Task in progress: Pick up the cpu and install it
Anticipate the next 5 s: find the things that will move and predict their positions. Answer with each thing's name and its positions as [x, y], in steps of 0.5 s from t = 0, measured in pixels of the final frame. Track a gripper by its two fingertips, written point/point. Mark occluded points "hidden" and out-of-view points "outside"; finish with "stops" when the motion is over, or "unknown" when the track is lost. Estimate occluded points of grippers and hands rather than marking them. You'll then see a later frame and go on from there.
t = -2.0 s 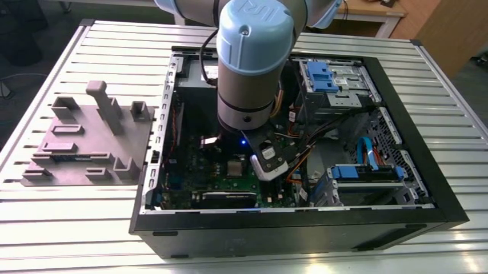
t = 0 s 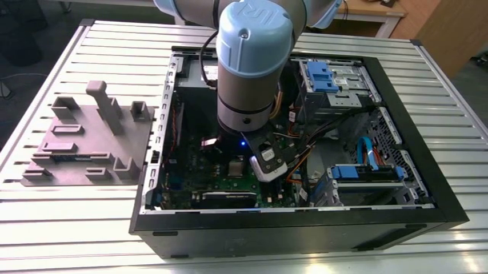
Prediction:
gripper: [246, 171]/[232, 171] [248, 171]/[230, 171] [248, 170]/[230, 170] [245, 169]/[233, 169] [241, 169]/[237, 169] [239, 169]/[239, 169] [239, 169]/[239, 169] [239, 169]/[239, 169] [239, 168]/[239, 168] [239, 167]/[239, 167] [239, 164]/[239, 164]

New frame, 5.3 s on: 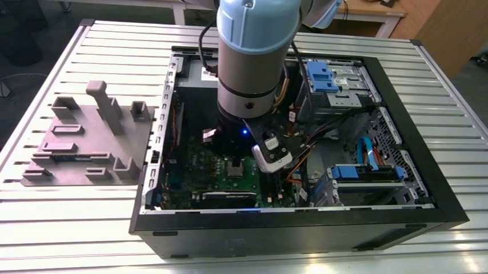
gripper: [239, 164]/[239, 164] [239, 164]/[239, 164] [239, 164]/[239, 164] [240, 164]/[240, 164] [246, 164]/[246, 164] [247, 162]/[247, 162] [248, 158]/[248, 158] [249, 154]/[249, 154] [249, 153]/[249, 153] [249, 153]/[249, 153] [249, 148]/[249, 148]

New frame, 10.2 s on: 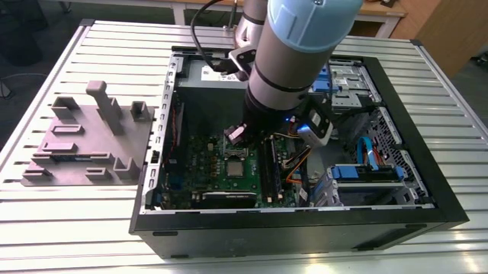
gripper: [254, 147]/[254, 147] [259, 145]/[259, 145] [262, 142]/[262, 142] [262, 141]/[262, 141] [261, 142]/[261, 142] [261, 140]/[261, 140] [261, 137]/[261, 137] [260, 136]/[260, 136] stops

